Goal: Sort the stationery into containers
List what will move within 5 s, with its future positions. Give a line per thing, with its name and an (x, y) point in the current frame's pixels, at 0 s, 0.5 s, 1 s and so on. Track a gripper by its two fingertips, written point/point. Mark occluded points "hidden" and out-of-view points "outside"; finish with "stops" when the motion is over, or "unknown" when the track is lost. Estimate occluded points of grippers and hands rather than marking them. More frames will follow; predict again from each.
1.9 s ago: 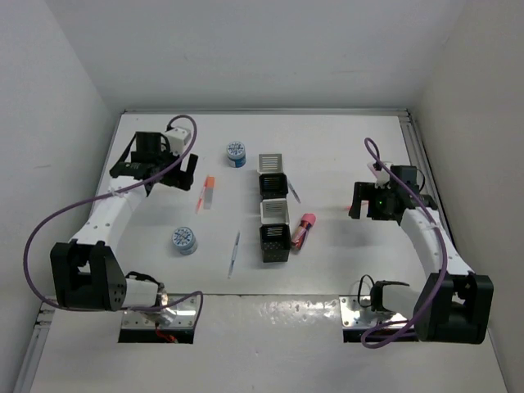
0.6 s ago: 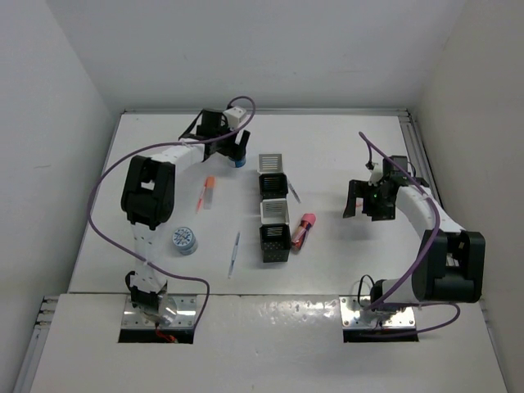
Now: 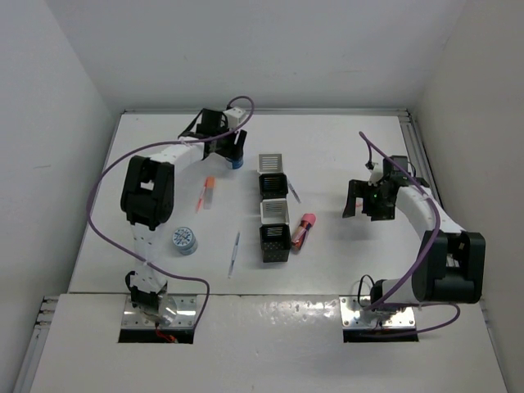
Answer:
blue round jar: (234, 156) (237, 128) (269, 151) (270, 155) (272, 160) (273, 163) (272, 164) (271, 171) stops
robot's left gripper: (228, 146)/(242, 154) (228, 114)/(245, 124) (261, 135)/(275, 147) (264, 140)/(278, 152) (266, 144)/(279, 156) (267, 148)/(281, 159) (266, 146)/(279, 157) (266, 142)/(282, 156) (218, 138)/(231, 157) (177, 220)/(179, 244) (179, 225)/(180, 249)

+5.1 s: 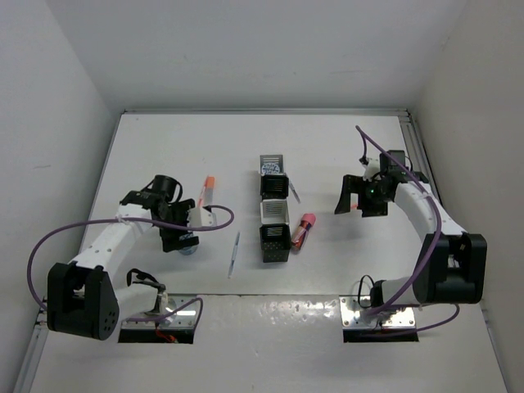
blue round jar: (184, 241) (186, 239) (215, 203) (250, 162) (268, 158) (270, 160) (271, 160) (271, 162) stops
robot's left gripper: (179, 224)/(181, 248) (183, 226)/(185, 247) (191, 196)/(194, 216) (241, 129)/(247, 149) (264, 143)/(270, 162) (266, 145)/(272, 163) (268, 146)/(273, 164) (271, 137)/(278, 162) (273, 139)/(280, 163) (252, 139)/(260, 165) (253, 135)/(258, 164)

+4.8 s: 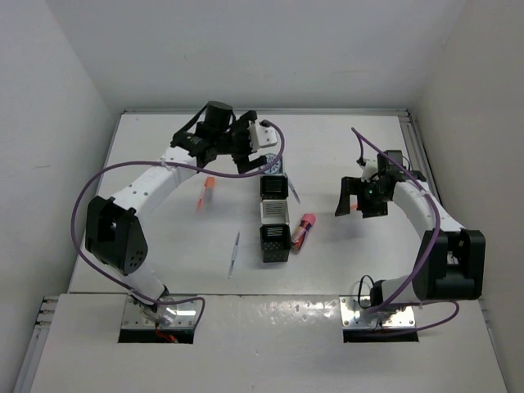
blue round jar: (271, 165) (271, 165) (271, 165) (271, 165) hidden hidden hidden hidden (271, 142) (272, 145) (270, 156)
robot's left gripper: (256, 133)/(262, 162) (255, 136)/(256, 166) (263, 150)/(259, 179) (269, 151)/(264, 180) (275, 147)/(270, 175) (275, 152)/(271, 174) (275, 154)/(270, 174) (276, 145)/(273, 165) (279, 116)/(283, 137) (269, 134)/(278, 149) (267, 145)/(276, 158)

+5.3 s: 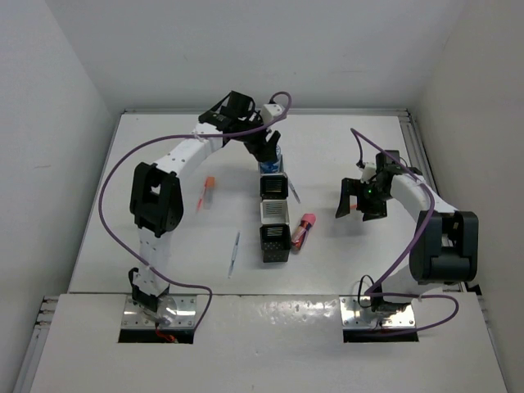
thin orange pen: (201, 195) (201, 195) (201, 195) (201, 195) (201, 195) (201, 195) (201, 195) (200, 194) (197, 183) (216, 151) (270, 160)
robot's left gripper: (267, 146)/(276, 159) (268, 149)/(277, 162) (267, 145)/(277, 162) (242, 113)/(251, 121) (193, 167)/(207, 171) (190, 187)/(197, 189) (196, 187)/(204, 190) (198, 188)/(205, 190) (200, 185)/(201, 185) (224, 137)/(225, 138) (276, 150)/(277, 150)
robot's right gripper: (337, 216)/(362, 219) (337, 216)/(362, 219) (337, 216)/(362, 219) (339, 212)/(364, 214) (348, 210)/(371, 210) (353, 212)/(375, 213) (352, 212)/(374, 213) (351, 213)/(372, 214) (353, 212)/(369, 213) (352, 207)/(367, 207) (351, 196)/(366, 198)

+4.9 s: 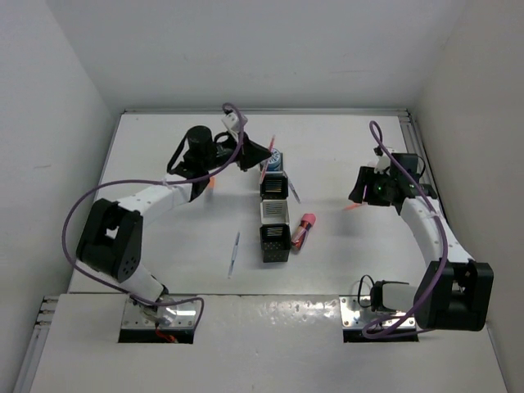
thin orange pen: (267, 159) (282, 163) (280, 170) (279, 183) stops
thin orange pen: (362, 204) (362, 204) (362, 204) (362, 204) (362, 204) (362, 204) (361, 205) (357, 201) (314, 154) (278, 163) (274, 181)
robot's left gripper: (270, 152)/(271, 153) (287, 156)/(287, 157) (282, 156)/(289, 165) (251, 112)/(266, 126) (212, 145)/(228, 155) (209, 147)/(225, 154) (210, 146)/(226, 152) (201, 144)/(219, 151) (187, 152)/(210, 157) (183, 163)/(205, 166) (188, 197)/(208, 198)
robot's right gripper: (351, 196)/(366, 198) (351, 196)/(366, 198) (354, 197)/(372, 199) (365, 200)/(378, 206) (361, 199)/(377, 208) (368, 200)/(381, 209) (368, 198)/(370, 199) (363, 192)/(364, 193) (312, 139)/(313, 139) (273, 146)/(274, 145) (273, 165)/(274, 165)

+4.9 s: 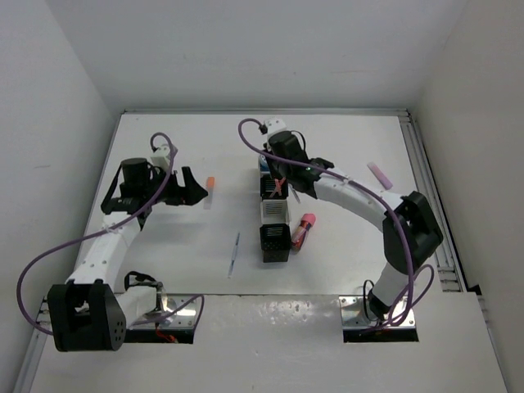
thin light blue pen: (234, 255) (234, 255) (234, 255) (234, 255) (233, 255) (228, 255) (223, 256) (235, 204) (260, 165) (276, 163) (280, 173)
robot's left gripper: (187, 191)/(207, 192) (205, 214)/(221, 216) (224, 229)/(236, 232) (229, 226)/(241, 229) (227, 233)/(238, 236) (231, 231)/(237, 233) (230, 233)/(233, 234) (242, 195)/(243, 195) (267, 142)/(268, 143) (284, 142)/(285, 142) (281, 148)/(288, 153)
robot's right gripper: (273, 162)/(273, 162) (269, 170)/(283, 165) (307, 145)/(326, 144) (346, 157)/(360, 161) (354, 162)/(366, 167) (359, 169)/(371, 174) (359, 170)/(371, 175) (358, 173)/(367, 177) (344, 172)/(351, 175) (341, 176)/(348, 178) (337, 180)/(345, 183)

